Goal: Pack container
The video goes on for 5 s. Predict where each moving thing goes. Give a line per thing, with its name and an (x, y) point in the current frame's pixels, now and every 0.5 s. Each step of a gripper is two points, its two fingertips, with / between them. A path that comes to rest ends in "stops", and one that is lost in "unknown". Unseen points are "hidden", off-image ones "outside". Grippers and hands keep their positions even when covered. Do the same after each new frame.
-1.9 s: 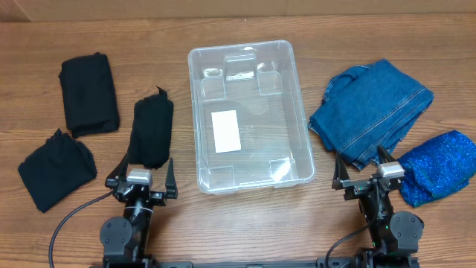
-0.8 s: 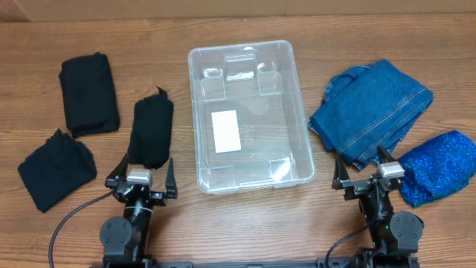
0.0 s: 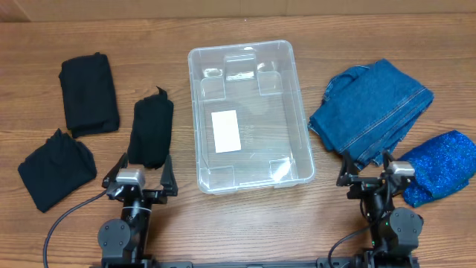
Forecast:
folded blue jeans: (370, 112) (370, 112) (370, 112) (370, 112) (370, 112) (369, 111) (364, 110) (359, 109) (355, 106) (398, 52) (293, 73)
robot's left gripper: (127, 154)/(167, 155) (113, 137)/(155, 134) (119, 121)/(160, 117) (119, 122)/(161, 117) (120, 123)/(161, 119) stops
robot's right gripper: (347, 151)/(385, 154) (362, 122)/(402, 131) (363, 92)/(400, 105) (407, 103)/(432, 127) (393, 112)/(415, 135) (388, 112)/(408, 135) (381, 106)/(398, 128) (370, 114)/(374, 119) (374, 106)/(376, 109) (414, 35)/(417, 37) (316, 62)/(319, 61)

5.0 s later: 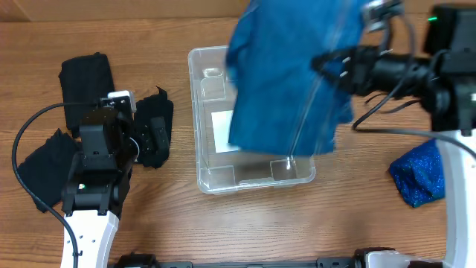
clear plastic container: (251, 116) (251, 116) (252, 116) (263, 117) stops
folded blue jeans: (293, 73) (262, 102) (250, 118) (261, 123) stops
robot's right gripper: (316, 62)/(319, 61) (261, 90)/(264, 89) (246, 99)/(256, 99) (260, 106)/(292, 99) (278, 79)/(278, 79) (281, 122)/(281, 122) (312, 64)/(335, 69) (457, 110)/(475, 149) (456, 184)/(453, 223) (442, 182)/(437, 218) (434, 176)/(427, 209)

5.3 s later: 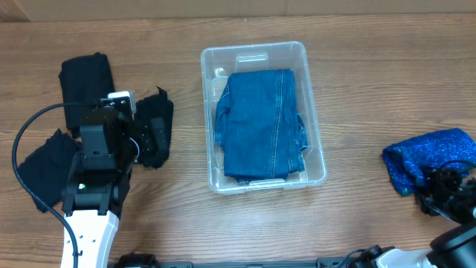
sparkly blue sequin cloth: (430, 159) (418, 120) (406, 81) (310, 53) (267, 52) (242, 58) (253, 54) (248, 57) (245, 64) (250, 74) (257, 85)
robot's right gripper: (418, 169)/(415, 190) (408, 170)/(407, 178) (404, 102)/(404, 108) (296, 67)/(301, 68) (262, 61)/(267, 67) (238, 62)/(242, 68) (247, 59)/(250, 65) (241, 76)/(245, 82) (237, 76)/(246, 91) (249, 89)/(267, 118) (258, 92)/(288, 109)

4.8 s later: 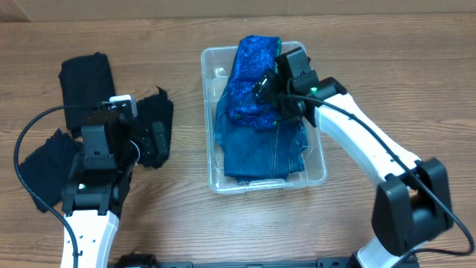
sparkly blue sequin cloth: (255, 82) (260, 90) (264, 89) (264, 94) (263, 98) (260, 106) (260, 107) (261, 107) (265, 105) stops
robot's right gripper: (258, 88)/(284, 109) (266, 99)/(298, 113) (272, 87)/(309, 88) (275, 90)/(313, 84) (271, 79)/(309, 73) (293, 92)/(329, 85) (282, 85)/(318, 75) (254, 103)/(280, 84) (267, 102)/(295, 87) (256, 124)/(281, 107) (271, 71)/(309, 58)

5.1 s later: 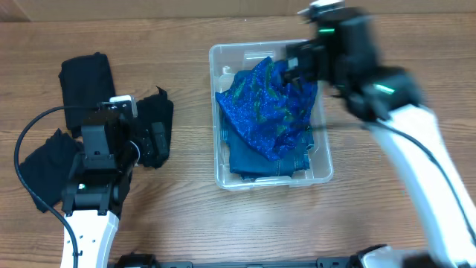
narrow black folded cloth: (152, 130) (152, 130) (152, 130) (152, 130) (152, 130) (154, 129) (161, 128) (174, 88) (231, 96) (263, 136) (263, 147)
robot's left gripper: (122, 132)/(162, 126) (122, 132)/(161, 126) (114, 141)/(141, 125) (132, 146)/(154, 133) (126, 147)/(150, 133) (129, 145)/(150, 133) (160, 139)/(162, 138) (166, 105)/(167, 104) (236, 92)/(238, 94) (251, 147)/(252, 149) (244, 122)/(260, 150)
robot's right gripper: (293, 51)/(337, 41) (402, 88)/(445, 110) (409, 89)/(448, 114) (407, 89)/(446, 114) (403, 93)/(441, 117) stops

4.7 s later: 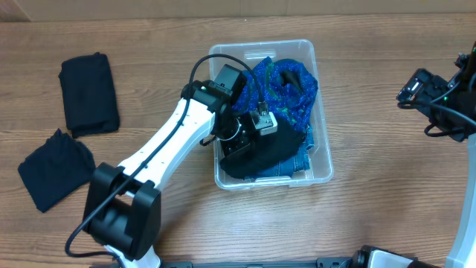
square black folded cloth: (57, 170) (57, 170) (57, 170) (57, 170) (57, 170) (57, 170) (57, 170) (63, 163) (72, 155) (100, 116) (176, 64)
robot's left gripper: (249, 144)/(252, 153) (230, 83)/(255, 111) (88, 97)/(130, 84) (26, 149)/(56, 114) (27, 213)/(40, 172) (34, 215)/(49, 179) (30, 217)/(46, 182) (37, 193)/(50, 167) (65, 169)/(66, 168) (81, 121)/(82, 120) (179, 44)/(179, 44)

